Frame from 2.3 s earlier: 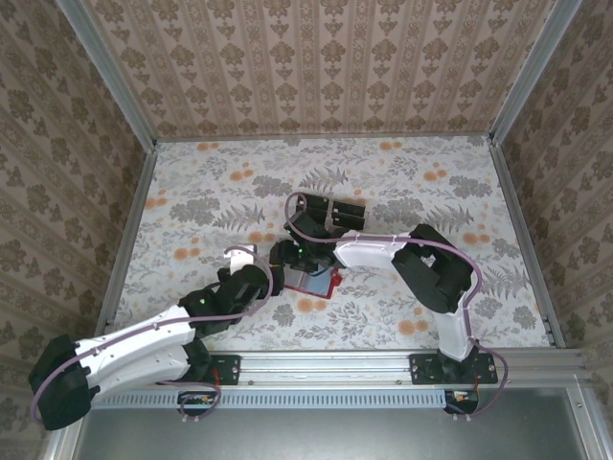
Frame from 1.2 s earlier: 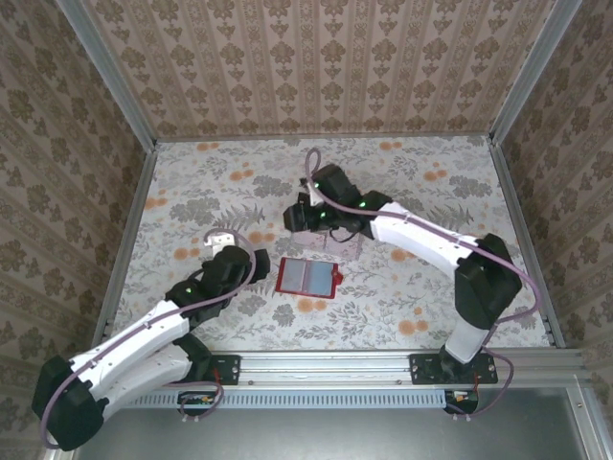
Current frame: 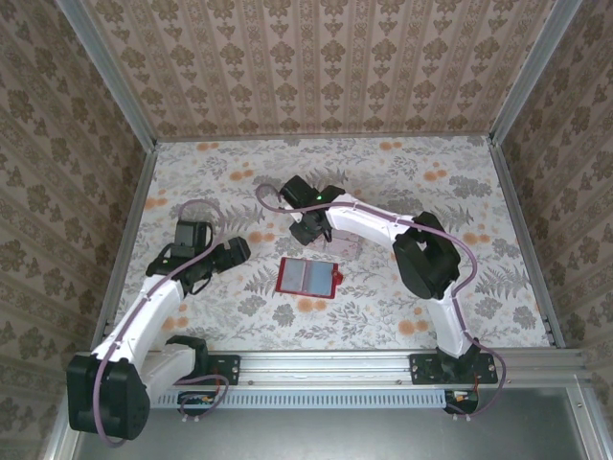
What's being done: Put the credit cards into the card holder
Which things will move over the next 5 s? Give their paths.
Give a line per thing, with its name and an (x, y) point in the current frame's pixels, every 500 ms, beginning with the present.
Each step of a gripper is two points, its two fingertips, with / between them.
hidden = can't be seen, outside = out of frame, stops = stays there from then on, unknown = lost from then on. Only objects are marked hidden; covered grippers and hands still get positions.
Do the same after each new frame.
pale pink credit card: (310, 240) (310, 240) (311, 240) (312, 240) (312, 240) (311, 271) (313, 273) (317, 273) (322, 272) stops
robot's left gripper: (214, 263)/(243, 250) (215, 260)/(244, 247) (215, 259)/(244, 246) (215, 259)/(244, 246) (218, 260)/(246, 248) (230, 263)/(261, 257) (232, 266)/(264, 262) (240, 267)/(272, 266) (262, 265)/(295, 271) (263, 267)/(295, 275) (261, 271)/(293, 278)
robot's right gripper: (303, 234)/(312, 226) (306, 238)/(313, 230) (307, 236)/(308, 235) (306, 233)/(306, 233) (301, 227)/(302, 227) (313, 265)/(313, 265) (319, 271)/(319, 271) (329, 270)/(329, 270) stops

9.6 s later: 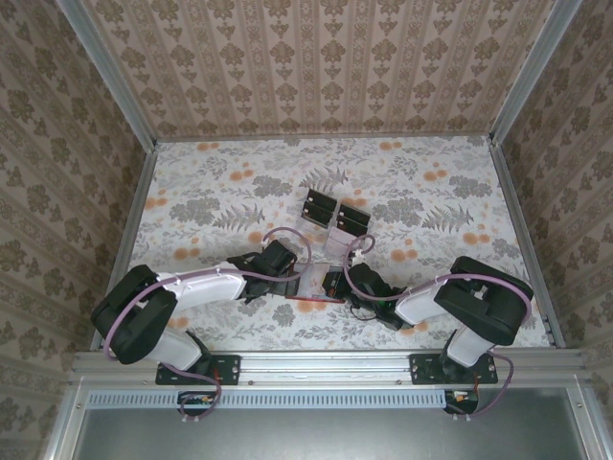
pale pink credit card: (319, 281) (317, 281) (312, 282) (308, 282) (304, 284) (304, 284) (301, 283) stops
robot's left gripper: (258, 274)/(290, 281) (258, 274)/(290, 281) (258, 274)/(290, 281) (257, 275)/(289, 281) (246, 271)/(279, 275) (244, 277)/(276, 281) (246, 279)/(279, 283) (246, 279)/(279, 283) (242, 276)/(275, 279) (235, 271)/(268, 272) (246, 271)/(279, 274)
robot's right gripper: (324, 278)/(324, 279) (323, 281)/(324, 281) (319, 282)/(319, 282) (310, 279)/(313, 281) (313, 276)/(325, 278) (319, 280)/(320, 280) (315, 280)/(315, 280) (306, 280)/(307, 280) (301, 278)/(307, 277) (312, 274)/(324, 274) (332, 279)/(344, 280)

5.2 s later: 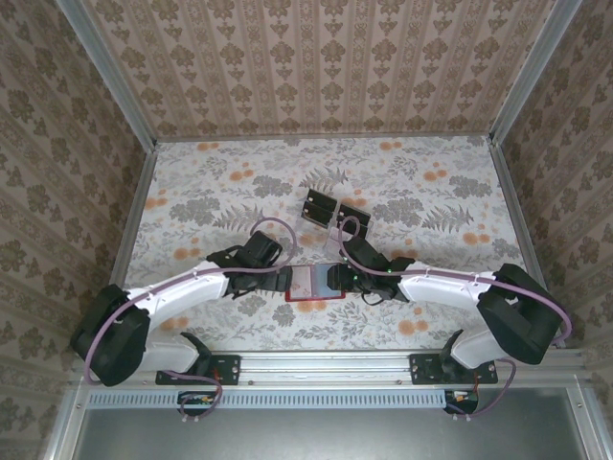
robot's left gripper: (251, 272)/(283, 277) (254, 273)/(287, 277) (254, 273)/(287, 277) (258, 271)/(291, 276) (265, 283)/(298, 289) (279, 282)/(311, 289) (285, 279)/(317, 286) (280, 280)/(313, 287) stops
robot's right gripper: (331, 278)/(344, 278) (322, 269)/(335, 269) (320, 275)/(336, 274) (309, 275)/(325, 275) (305, 272)/(321, 275) (305, 271)/(320, 275) (305, 270)/(320, 275) (307, 269)/(325, 274) (313, 274)/(331, 279) (316, 275)/(334, 280) (312, 273)/(329, 278)

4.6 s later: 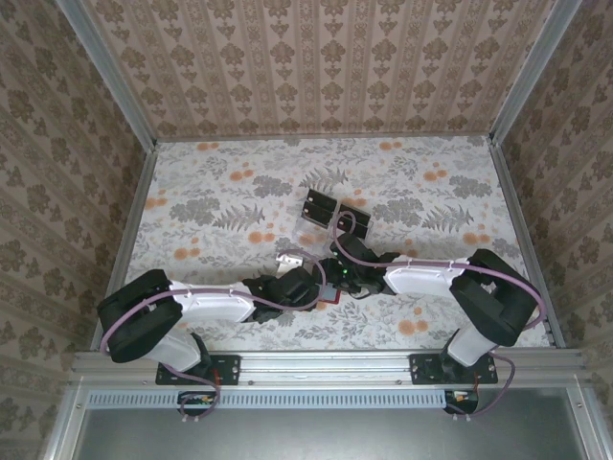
robot's left gripper: (278, 282)/(310, 289) (277, 282)/(309, 289) (267, 273)/(301, 277) (246, 273)/(280, 273) (242, 272)/(275, 271) (238, 264)/(271, 261) (242, 265)/(275, 263) stops
robot's right gripper: (316, 275)/(334, 281) (312, 274)/(329, 279) (298, 266)/(316, 271) (276, 266)/(294, 269) (282, 245)/(301, 245) (329, 247)/(341, 239) (336, 248)/(346, 239) (336, 249)/(343, 243) (337, 248)/(339, 246) (332, 249)/(333, 249) (324, 233)/(325, 233)

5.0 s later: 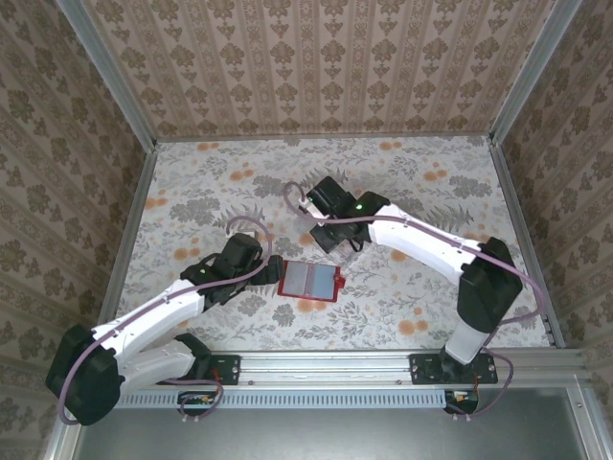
pale pink credit card: (338, 249) (322, 266) (315, 274) (319, 277) (327, 275) (330, 274) (333, 272) (334, 271) (327, 270) stops
robot's left gripper: (243, 265)/(276, 263) (243, 266)/(276, 264) (244, 265)/(277, 264) (244, 265)/(277, 264) (256, 270)/(288, 272) (264, 268)/(297, 272) (268, 268)/(300, 273) (268, 272)/(300, 279) stops
robot's right gripper: (324, 233)/(324, 233) (322, 272)/(323, 272) (318, 269)/(318, 269) (324, 277)/(324, 277) (332, 271)/(333, 271) (327, 270)/(328, 270) (333, 270)/(334, 270) (338, 272)/(339, 272) (329, 269)/(330, 269) stops

